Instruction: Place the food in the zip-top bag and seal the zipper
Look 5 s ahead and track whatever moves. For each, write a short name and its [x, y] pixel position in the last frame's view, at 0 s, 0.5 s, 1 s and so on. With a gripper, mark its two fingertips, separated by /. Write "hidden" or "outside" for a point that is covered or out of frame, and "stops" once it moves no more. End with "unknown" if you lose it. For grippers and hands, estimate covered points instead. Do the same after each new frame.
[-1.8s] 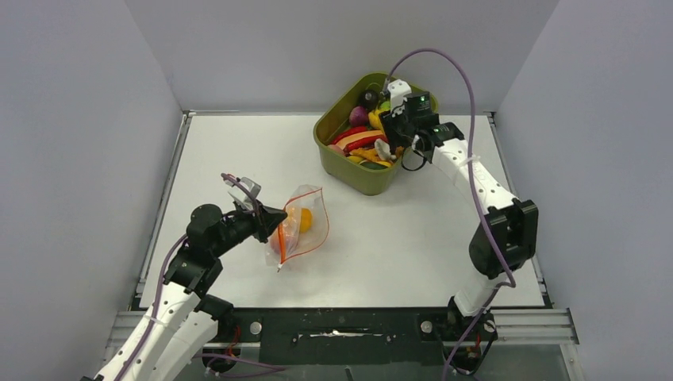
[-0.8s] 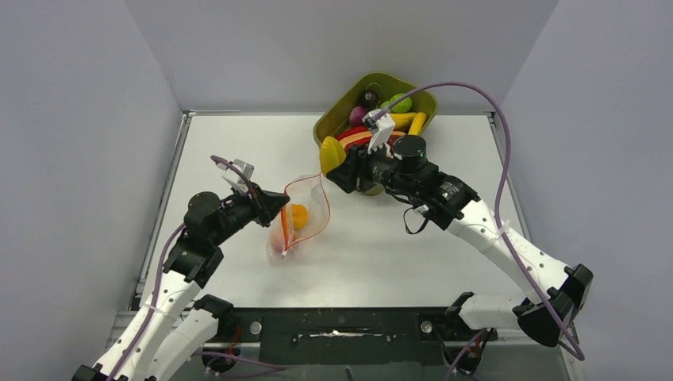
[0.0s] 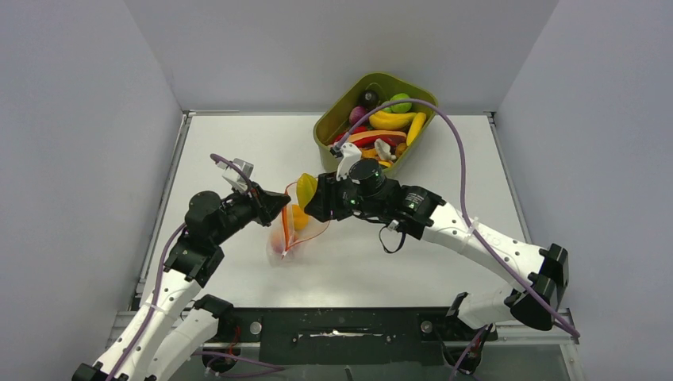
yellow star fruit: [307, 192] [307, 233] [307, 235] [308, 239] stops
robot's left gripper: [290, 196]/[290, 196] [289, 196]/[289, 196] [289, 197]/[289, 197] [286, 203]/[286, 203] [286, 211]/[286, 211] stops
robot's right gripper: [307, 210]/[318, 206] [304, 219]/[322, 213] [307, 212]/[325, 203] [339, 170]/[359, 162] [360, 135]/[382, 127] [382, 106]/[411, 102] [384, 107]/[411, 105] [389, 104]/[415, 103] stops

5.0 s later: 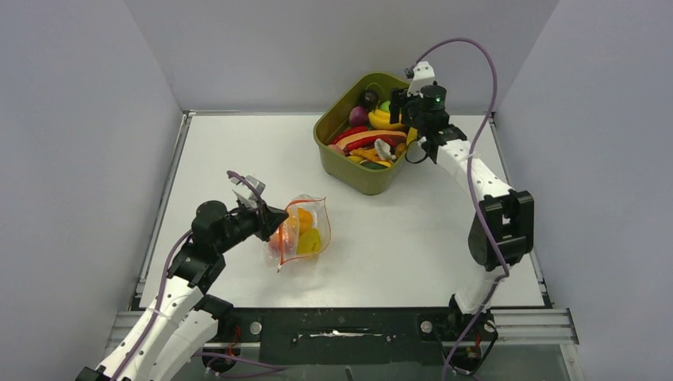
green apple: hidden [382, 132] [344, 172] [313, 209] [312, 230] [313, 236] [315, 237] stops
robot's left gripper: [288, 212]/[288, 212] [293, 207]/[293, 207] [292, 201]/[292, 201] [292, 199]/[292, 199] [292, 199]/[292, 199] [292, 200]/[292, 200] [291, 203]/[291, 203] [291, 209]/[291, 209] stops
robot's right gripper: [393, 106]/[413, 103] [374, 142]/[392, 135] [336, 186]/[349, 173] [309, 222]/[322, 207] [302, 228]/[318, 208] [301, 219]/[317, 197] [341, 166]/[365, 156] [367, 132]/[392, 120] [377, 134]/[399, 116] [385, 133]/[402, 114] [385, 127]/[401, 105]

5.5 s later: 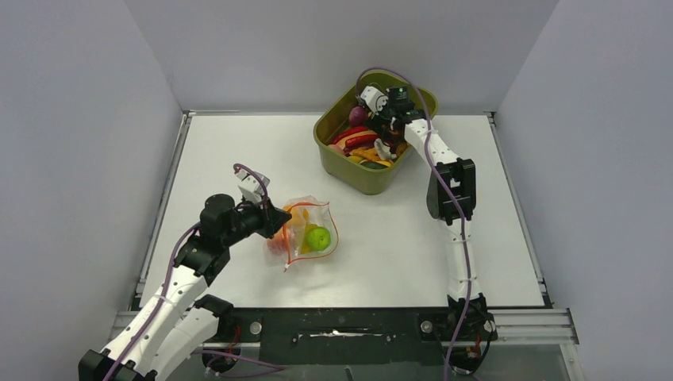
robot's right gripper: [385, 129]/[399, 108] [387, 126]/[395, 112] [386, 125]/[390, 117] [383, 120]/[385, 116] [383, 121]/[394, 102] [386, 122]/[391, 114] [388, 126]/[388, 126] [384, 121]/[391, 110] [379, 116]/[393, 100] [380, 123]/[388, 113] [383, 118]/[385, 116]

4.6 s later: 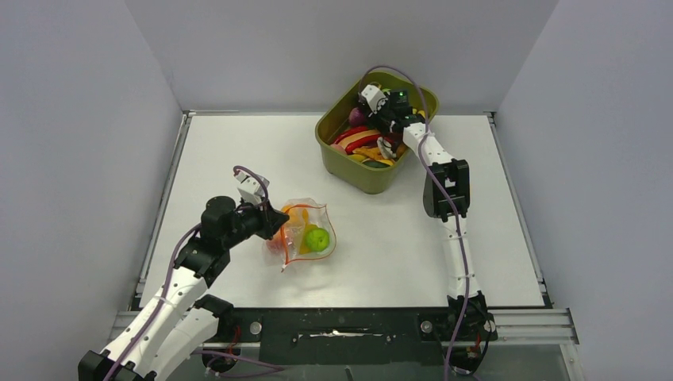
yellow banana bunch: hidden [384, 106] [385, 102] [381, 105] [378, 102] [357, 122] [320, 176] [304, 215] [299, 232] [298, 246] [298, 253]
robot's right gripper: [380, 123]/[388, 114] [383, 118]/[385, 116] [384, 116]/[386, 113] [380, 117]/[383, 113] [377, 113]/[382, 109] [355, 139]/[358, 134] [324, 198]/[324, 191] [313, 233]/[312, 226] [308, 249]/[306, 242] [312, 260]/[309, 253] [313, 268]/[309, 262]

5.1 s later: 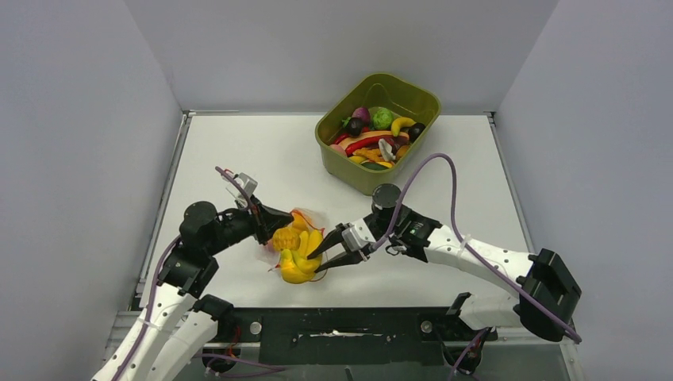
clear zip-top bag with orange zipper: [293, 241] [293, 241] [292, 242] [293, 243] [293, 244] [293, 243] [294, 237] [302, 227] [303, 223] [306, 222] [310, 221]
green apple: hidden hidden hidden hidden hidden hidden hidden [320, 228] [317, 220] [320, 214] [323, 208]
yellow banana bunch: [298, 254] [299, 251] [300, 249] [303, 252] [306, 257] [308, 259] [306, 250] [301, 238] [303, 234] [306, 229] [310, 224]
pink peach: [271, 245] [271, 247] [272, 249] [272, 250] [273, 250] [273, 248] [272, 245] hidden [284, 243] [295, 246] [306, 249]
orange fruit: [297, 223] [297, 225] [298, 226] [298, 227] [298, 226] [298, 224] [299, 220] [304, 214] [294, 208] hidden hidden
robot's left gripper: [293, 216]/[293, 216] [298, 225]/[298, 225] [298, 226]/[298, 226] [299, 227]/[299, 227] [299, 224]/[299, 224] [298, 218]/[298, 218] [295, 211]/[295, 211] [293, 208]/[293, 208] [286, 199]/[286, 199] [291, 204]/[291, 204] [298, 211]/[298, 211]
robot's right gripper: [313, 267]/[309, 261] [311, 262]/[306, 249] [316, 258]/[313, 252] [318, 262]/[311, 237] [318, 268]/[315, 240] [315, 244]/[324, 227] [320, 253]/[330, 248] [324, 248]/[324, 248] [335, 202]/[335, 202] [330, 189]/[330, 189] [329, 194]/[336, 197]

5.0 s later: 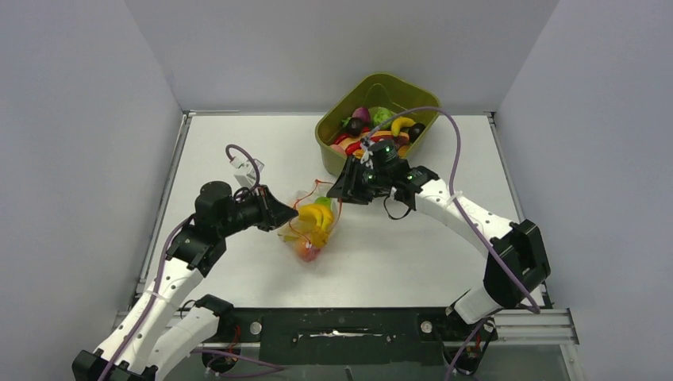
clear zip-top bag with orange zipper: [310, 221] [309, 226] [307, 229] [308, 229] [307, 229] [299, 226] stops
green apple: [323, 207] [326, 216] [325, 221] [326, 221] [325, 218] hidden hidden hidden hidden hidden hidden
yellow banana bunch: [310, 224] [311, 232] [310, 233] [310, 231] [308, 230] [296, 225] [294, 231] stops
pink peach: [307, 249] [298, 252] [294, 253] [292, 252] [290, 249] [292, 251] [294, 260] stops
robot's right gripper: [328, 198]/[336, 201] [337, 226]/[349, 231] [317, 248]/[336, 230] [309, 271]/[317, 238] [302, 261]/[308, 229] [315, 230]/[320, 217] [306, 226]/[311, 215] [309, 228]/[320, 214] [339, 216]/[343, 216] [331, 221]/[337, 223] [328, 215]/[328, 215]

